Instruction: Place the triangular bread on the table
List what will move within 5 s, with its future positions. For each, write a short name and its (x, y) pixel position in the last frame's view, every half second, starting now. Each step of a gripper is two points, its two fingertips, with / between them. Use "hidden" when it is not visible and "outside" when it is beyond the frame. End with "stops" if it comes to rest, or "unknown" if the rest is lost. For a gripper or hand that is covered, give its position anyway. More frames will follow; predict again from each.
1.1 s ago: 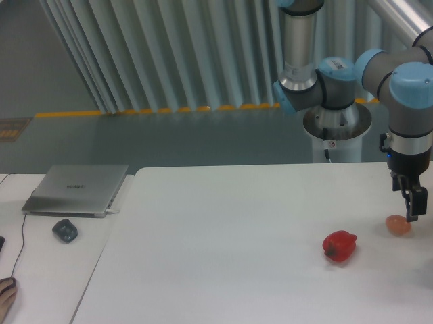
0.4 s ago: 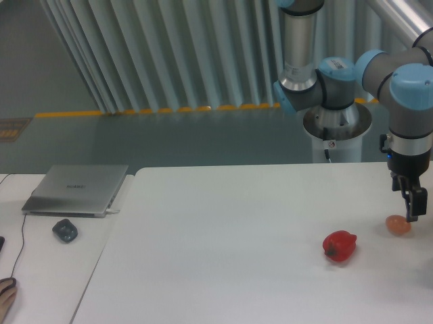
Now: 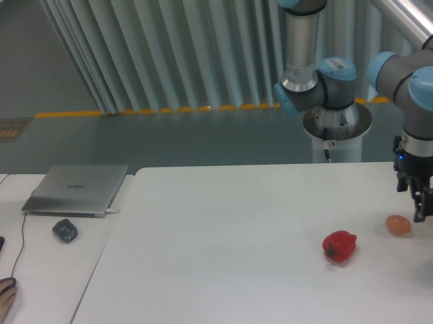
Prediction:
gripper: (425, 222)/(407, 193) (430, 215)/(411, 188) outside outside outside outside outside outside outside outside outside

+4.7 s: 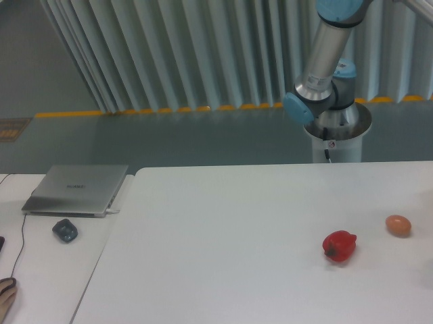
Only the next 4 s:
triangular bread: hidden hidden hidden hidden (408, 223) (386, 247) (380, 266) (378, 278) (378, 278)
gripper: outside outside outside outside (412, 213)/(412, 213) (398, 241)/(398, 241) (391, 253)/(387, 249) (401, 260)/(379, 233) (407, 254)/(385, 227)

